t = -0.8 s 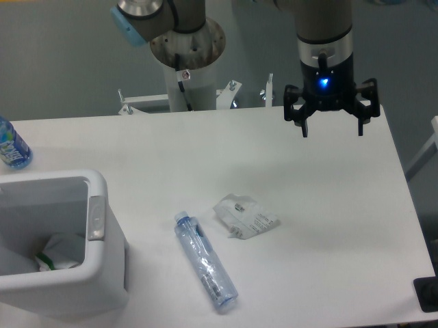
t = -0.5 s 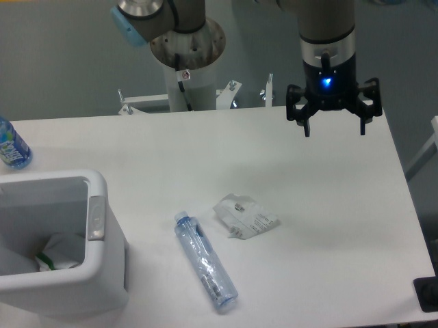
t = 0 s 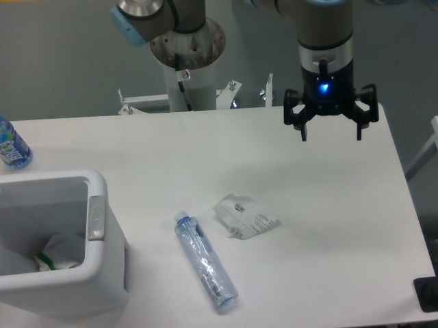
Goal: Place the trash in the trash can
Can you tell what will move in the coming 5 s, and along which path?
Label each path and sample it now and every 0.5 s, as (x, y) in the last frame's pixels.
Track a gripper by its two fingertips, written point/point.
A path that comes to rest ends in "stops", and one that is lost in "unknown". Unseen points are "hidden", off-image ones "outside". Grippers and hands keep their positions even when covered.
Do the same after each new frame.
crumpled white plastic wrapper: (245, 217) (245, 217) (245, 217) (245, 218) (245, 219) (249, 221) (255, 222) (228, 218) (110, 203) (56, 227) (64, 251)
gripper: (353, 137)/(304, 138) (342, 154)/(295, 157) (309, 183)/(269, 175) (269, 189)/(240, 169) (257, 216)/(230, 194) (243, 206)/(243, 206) (263, 199)/(263, 199) (233, 197)/(233, 197) (97, 167)/(97, 167) (45, 179)/outside (81, 186)/(18, 168)

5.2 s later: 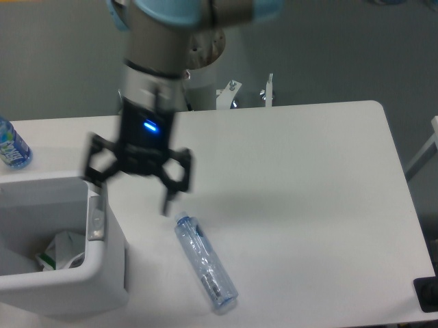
clear plastic bottle: (205, 262) (205, 262) (205, 262) (205, 262) (207, 261) (216, 257) (215, 252) (179, 240) (67, 221) (24, 231) (53, 258)
gripper: (172, 209)/(114, 205) (255, 259)/(212, 270) (264, 278)/(227, 291) (249, 285)/(212, 295) (242, 285)/(208, 294) (237, 287)/(213, 293) (254, 283)/(228, 289) (230, 263)/(189, 263) (78, 237)/(27, 228) (12, 262)/outside (23, 268)/outside

